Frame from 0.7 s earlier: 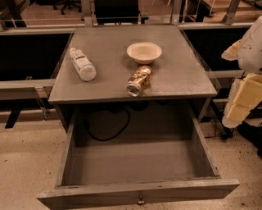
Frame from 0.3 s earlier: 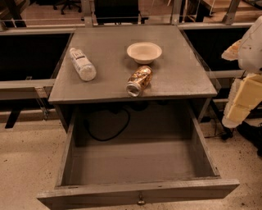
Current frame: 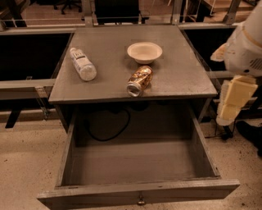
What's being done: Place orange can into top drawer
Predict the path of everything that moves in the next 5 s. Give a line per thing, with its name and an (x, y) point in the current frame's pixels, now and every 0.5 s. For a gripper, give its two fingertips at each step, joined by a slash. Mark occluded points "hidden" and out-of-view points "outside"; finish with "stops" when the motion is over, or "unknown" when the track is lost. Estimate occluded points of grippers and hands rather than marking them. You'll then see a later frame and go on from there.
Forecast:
robot gripper: (211, 59)/(221, 124) (192, 66)/(215, 132) (175, 66)/(205, 129) (159, 60)/(195, 120) (144, 55)/(184, 111) (141, 54)/(183, 107) (129, 52)/(175, 100) (125, 60)/(168, 96) (120, 69)/(162, 93) (120, 78)/(152, 90) (126, 80)/(146, 92)

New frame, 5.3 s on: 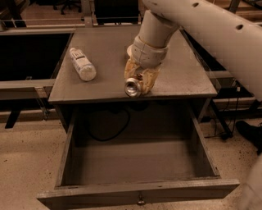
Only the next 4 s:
orange can: (139, 84) (142, 103) (140, 122) (138, 134) (135, 133) (135, 135) (140, 140) (143, 142) (145, 141)
robot gripper: (127, 80)/(145, 94) (129, 95)/(145, 111) (128, 115)/(140, 131) (128, 127)/(134, 143) (130, 126)/(129, 141) (131, 127)/(129, 142) (135, 132)/(133, 147) (138, 134)/(135, 148) (139, 132)/(136, 146)

